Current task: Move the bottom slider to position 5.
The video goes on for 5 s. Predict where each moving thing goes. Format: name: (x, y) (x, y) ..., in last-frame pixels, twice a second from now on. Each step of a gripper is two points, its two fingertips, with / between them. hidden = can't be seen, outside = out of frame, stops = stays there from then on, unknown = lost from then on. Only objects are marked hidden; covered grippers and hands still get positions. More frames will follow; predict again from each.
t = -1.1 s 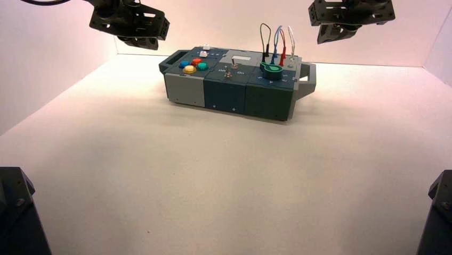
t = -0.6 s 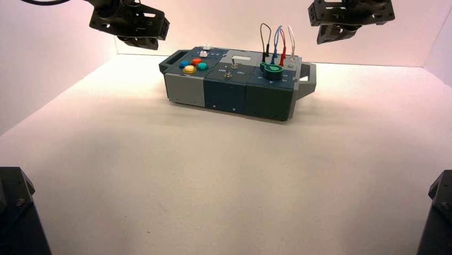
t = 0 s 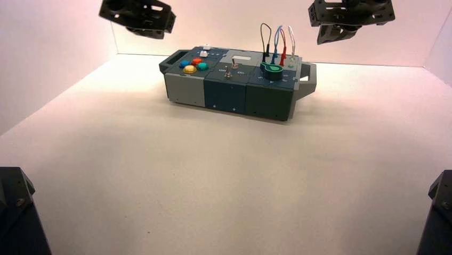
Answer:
white slider knob: (203, 54) (203, 54) (203, 54) (203, 54) (203, 54) (206, 54) (214, 55) stops
robot's left gripper: (157, 35)/(157, 35) (175, 38)/(175, 38) (193, 42)/(193, 42) (196, 49)/(196, 49) (194, 50)/(194, 50) (196, 50)/(196, 50) (209, 51)/(209, 51) (213, 51)/(213, 51) (210, 52)/(210, 52) (197, 51)/(198, 51) (195, 37)/(195, 37)
robot's right gripper: (324, 36)/(324, 35) (324, 38)/(324, 38) (323, 41)/(323, 41) (323, 42)/(323, 42) (323, 42)/(323, 42) (322, 45)/(322, 45) stops

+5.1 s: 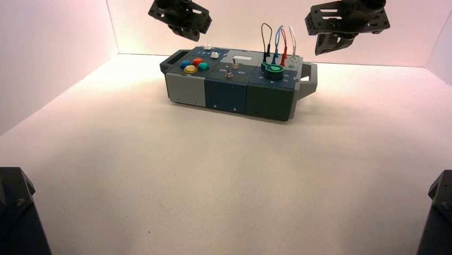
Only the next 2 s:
robot's left gripper: (194, 35)/(194, 35) (180, 22)/(180, 22) (170, 25)/(170, 25) (162, 28)/(162, 28) (158, 28)/(158, 28)

